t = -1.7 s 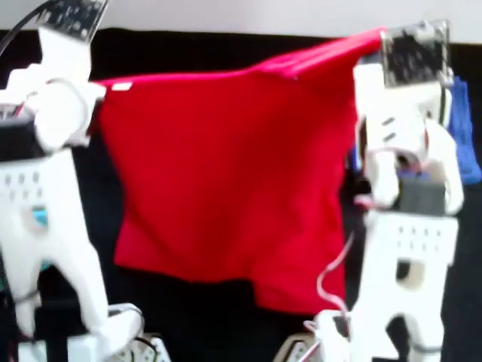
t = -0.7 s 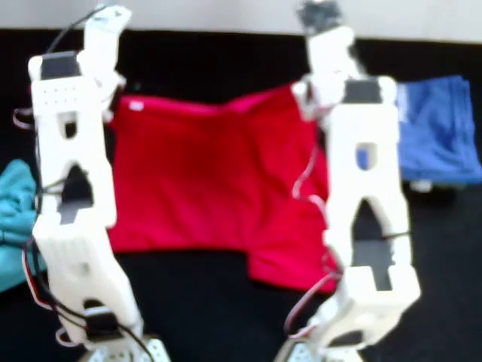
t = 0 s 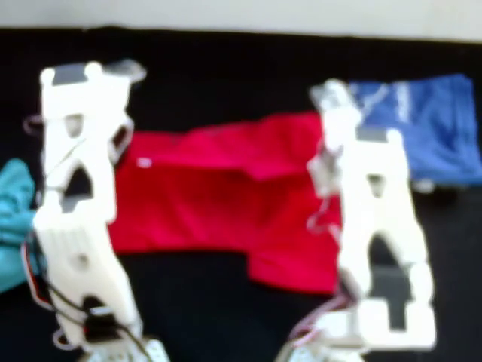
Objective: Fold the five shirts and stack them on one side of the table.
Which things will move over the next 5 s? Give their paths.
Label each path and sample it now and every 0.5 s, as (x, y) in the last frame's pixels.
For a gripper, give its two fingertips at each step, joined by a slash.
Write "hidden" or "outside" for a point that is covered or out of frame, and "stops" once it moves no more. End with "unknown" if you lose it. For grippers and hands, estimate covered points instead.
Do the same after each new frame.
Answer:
red shirt: (226, 196) (227, 201) (229, 205) (229, 206) (230, 207) (230, 207) (230, 207) (228, 202) (225, 193) stops
left gripper: (114, 161)/(118, 163) (113, 186)/(116, 188) (111, 210)/(114, 213) (113, 215)/(118, 217) (116, 220)/(121, 221) (108, 205)/(119, 207) (106, 175)/(124, 178) (121, 163)/(136, 166) (117, 156)/(129, 159) (116, 168)/(128, 171) (116, 181)/(127, 183)
right gripper: (329, 167)/(335, 166) (327, 200)/(333, 199) (325, 234)/(331, 232) (325, 236)/(331, 234) (325, 238)/(331, 236) (324, 233)/(337, 230) (317, 210)/(340, 205) (307, 178)/(327, 174) (301, 167)/(317, 163) (293, 177)/(311, 172) (285, 186)/(304, 180)

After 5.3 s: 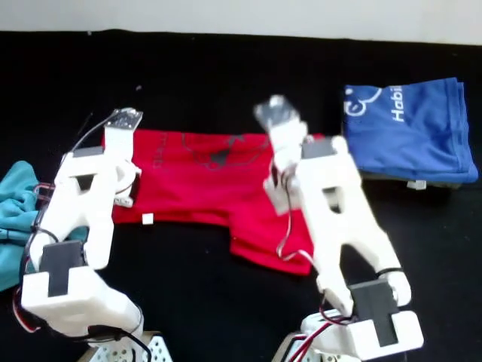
left gripper: (115, 189)/(126, 190) (112, 191)/(123, 192) (103, 196)/(112, 197) (106, 202)/(114, 203) stops
right gripper: (280, 192)/(300, 186) (288, 235)/(304, 228) (302, 225)/(318, 218) (260, 235)/(275, 225) (259, 248)/(273, 239) (255, 250)/(271, 240) (254, 262)/(270, 250) (261, 263)/(268, 258) (261, 260)/(265, 256) (262, 254)/(267, 250) (268, 247)/(273, 243)

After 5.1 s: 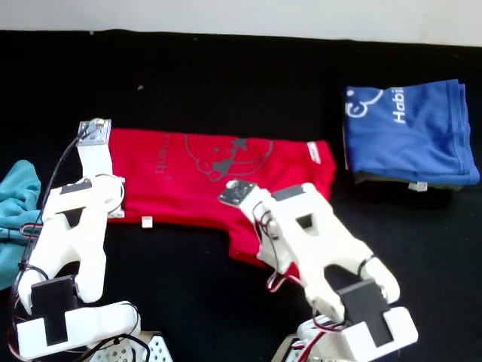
red shirt: (224, 191) (221, 185) (216, 178) (215, 178) (215, 178) (215, 178) (205, 178) (191, 179) (178, 179) (200, 177) (234, 174)
left gripper: (104, 201)/(111, 201) (104, 201)/(111, 201) (104, 201)/(111, 201) (104, 201)/(111, 201) (96, 189)/(108, 188) (89, 174)/(115, 171) (84, 170)/(108, 167) (80, 170)/(95, 168) (76, 169)/(81, 169) (148, 137)/(152, 138) (256, 152)/(260, 154)
right gripper: (269, 246)/(273, 242) (273, 206)/(278, 203) (283, 158)/(292, 154) (297, 128)/(314, 121) (316, 153)/(336, 148) (324, 194)/(344, 190) (336, 221)/(353, 219) (350, 244)/(364, 244) (364, 267)/(375, 268) (374, 275)/(382, 276) (375, 275)/(383, 277)

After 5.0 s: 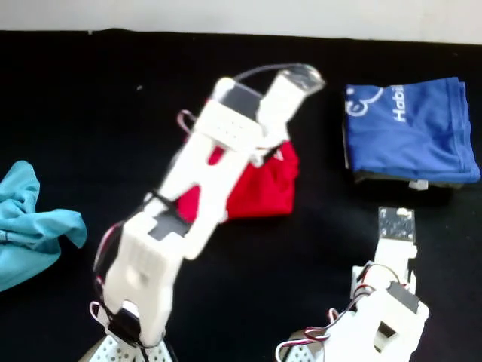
red shirt: (236, 174) (240, 174) (244, 174) stops
left gripper: (263, 153)/(267, 155) (249, 149)/(256, 152) (236, 144)/(245, 149) (236, 147)/(246, 153) (245, 156)/(255, 161) (245, 161)/(255, 167) (211, 158)/(222, 162) (178, 154)/(188, 158) (141, 182)/(150, 185) (117, 216)/(124, 217) (117, 217)/(124, 218)
right gripper: (375, 275)/(383, 277) (375, 275)/(383, 277) (375, 275)/(383, 277) (375, 275)/(383, 277) (375, 275)/(383, 277) (375, 275)/(383, 277) (375, 275)/(383, 277) (375, 275)/(383, 277) (375, 274)/(383, 275) (367, 248)/(379, 250) (338, 204)/(359, 203)

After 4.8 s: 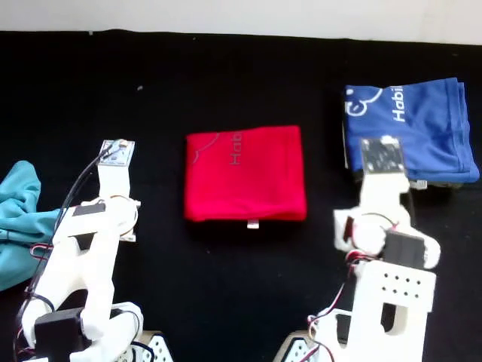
red shirt: (246, 174) (246, 174) (246, 174) (246, 174) (246, 175) (245, 176) (261, 166) (329, 133) (354, 158) (365, 122) (380, 109)
right gripper: (355, 213)/(373, 214) (314, 193)/(339, 190) (301, 200)/(328, 196) (297, 162)/(328, 159) (272, 157)/(300, 154) (274, 161)/(287, 159) (292, 151)/(297, 151) (359, 116)/(364, 117) (393, 149)/(398, 151) (386, 106)/(391, 108) (405, 94)/(410, 95)

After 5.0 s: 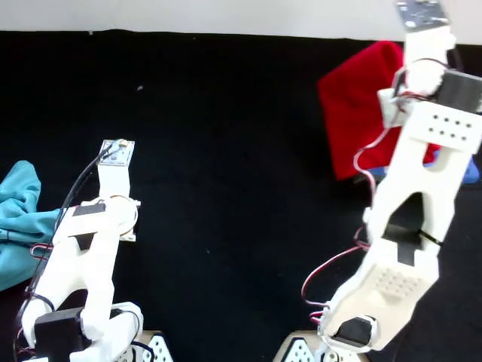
red shirt: (380, 109) (399, 124) (410, 117) (414, 117) (416, 121) (418, 124) stops
right gripper: (405, 94)/(410, 95) (438, 115)/(443, 118) (452, 110)/(457, 113) (452, 113)/(460, 117) (450, 120)/(461, 125) (447, 126)/(462, 133) (448, 110)/(467, 118) (451, 89)/(473, 98) (415, 135)/(434, 141) (370, 198)/(384, 200) (334, 249)/(344, 247)

